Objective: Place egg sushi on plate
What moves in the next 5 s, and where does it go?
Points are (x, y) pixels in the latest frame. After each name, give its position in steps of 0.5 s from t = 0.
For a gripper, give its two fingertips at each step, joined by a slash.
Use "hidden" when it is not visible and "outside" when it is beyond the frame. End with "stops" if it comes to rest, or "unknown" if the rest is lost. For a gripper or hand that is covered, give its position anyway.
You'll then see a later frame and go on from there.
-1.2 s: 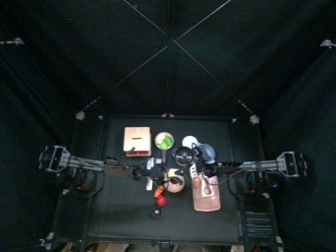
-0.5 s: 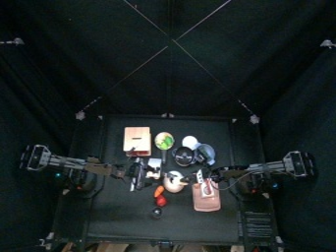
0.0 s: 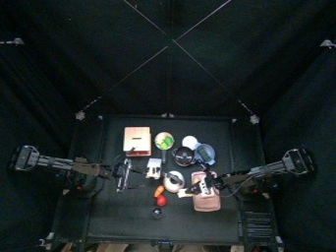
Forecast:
yellow egg sushi: (185, 193) (198, 197) (210, 201) (212, 202) (208, 202) stops
robot's right gripper: (187, 192)/(190, 190) (197, 202)/(202, 200) (214, 203)/(220, 202) (212, 200)/(217, 200) (208, 200)/(213, 199) (206, 201)/(213, 201) (206, 201)/(215, 201) (206, 201)/(215, 202) (206, 199)/(215, 200) (208, 198)/(218, 199) (211, 200)/(221, 201)

